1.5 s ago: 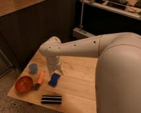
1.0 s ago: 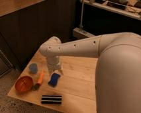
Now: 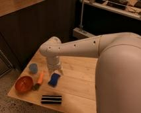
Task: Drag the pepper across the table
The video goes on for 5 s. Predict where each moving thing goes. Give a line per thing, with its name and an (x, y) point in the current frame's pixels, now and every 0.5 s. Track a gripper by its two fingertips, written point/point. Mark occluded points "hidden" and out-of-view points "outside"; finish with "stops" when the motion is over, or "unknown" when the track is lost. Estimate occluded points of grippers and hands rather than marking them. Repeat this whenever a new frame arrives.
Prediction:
robot's right gripper: (49, 74)/(62, 73) (49, 74)/(62, 73) (45, 71)/(59, 71) (42, 68)/(56, 68) (36, 72)/(50, 72) (36, 72)/(50, 72) (36, 72)/(50, 72) (36, 72)/(50, 72) (36, 73)/(50, 73) (36, 73)/(49, 73) (34, 71)/(48, 73)

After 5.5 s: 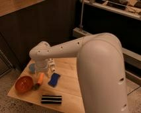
robot's right gripper: (35, 75)/(49, 77) (33, 76)/(47, 78) (32, 76)/(45, 77) (32, 78)/(44, 78) (32, 79)/(44, 79) (33, 80)/(44, 80) (33, 79)/(43, 80) (33, 79)/(44, 79) (34, 79)/(44, 80) (35, 79)/(42, 79) (35, 80)/(42, 80)

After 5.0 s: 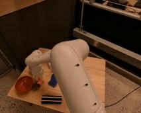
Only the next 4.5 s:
orange toy pepper with green stem: (39, 82) (39, 83) (40, 89) (38, 95) (34, 101) (30, 106) (28, 109) hidden hidden hidden
robot's right gripper: (35, 80)/(42, 80) (35, 82)/(42, 82) (36, 87)/(44, 86) (33, 93)/(41, 91) (28, 101)/(36, 98) (22, 105)/(30, 101) outside/(31, 107) outside/(29, 112) outside (15, 112)/(33, 98)

